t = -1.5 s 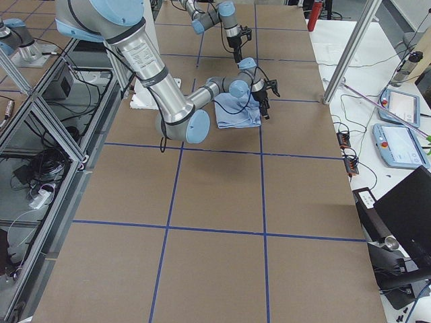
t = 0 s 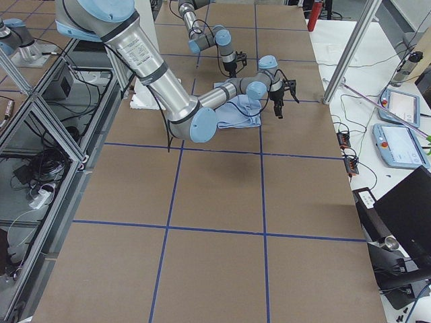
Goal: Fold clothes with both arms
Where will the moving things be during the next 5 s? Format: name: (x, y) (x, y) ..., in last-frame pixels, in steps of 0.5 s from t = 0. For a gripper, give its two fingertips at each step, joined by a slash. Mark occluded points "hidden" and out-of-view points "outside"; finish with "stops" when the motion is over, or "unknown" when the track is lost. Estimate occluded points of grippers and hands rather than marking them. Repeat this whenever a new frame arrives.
light blue cloth: (237, 106) (240, 104) (242, 102) (244, 101) (244, 101) (244, 101) (244, 101) (244, 101) (247, 103) stops
robot's left gripper: (237, 80)/(237, 89) (251, 81)/(252, 90) (272, 72)/(273, 81) (271, 66)/(272, 74) (263, 57)/(262, 64) (262, 54)/(260, 60) stops
robot's right gripper: (282, 107)/(281, 118) (282, 107)/(281, 119) (281, 105)/(281, 117) (278, 102)/(277, 114) (267, 101)/(267, 113) (265, 99)/(264, 110) (261, 106)/(261, 113) (261, 110)/(261, 114) (264, 112)/(264, 112) (269, 115)/(269, 115) (277, 112)/(277, 120)

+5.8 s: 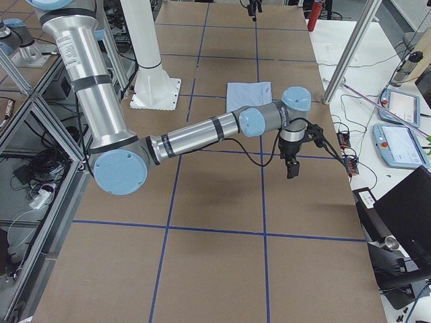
robot's left gripper: (260, 17)/(255, 25) outside/(246, 4) outside outside outside outside stops
robot's right gripper: (285, 153)/(292, 171) (241, 190)/(242, 212) (209, 201)/(205, 224) (210, 196)/(207, 219) (209, 196)/(205, 219) (208, 197)/(204, 220) (209, 196)/(206, 219) stops

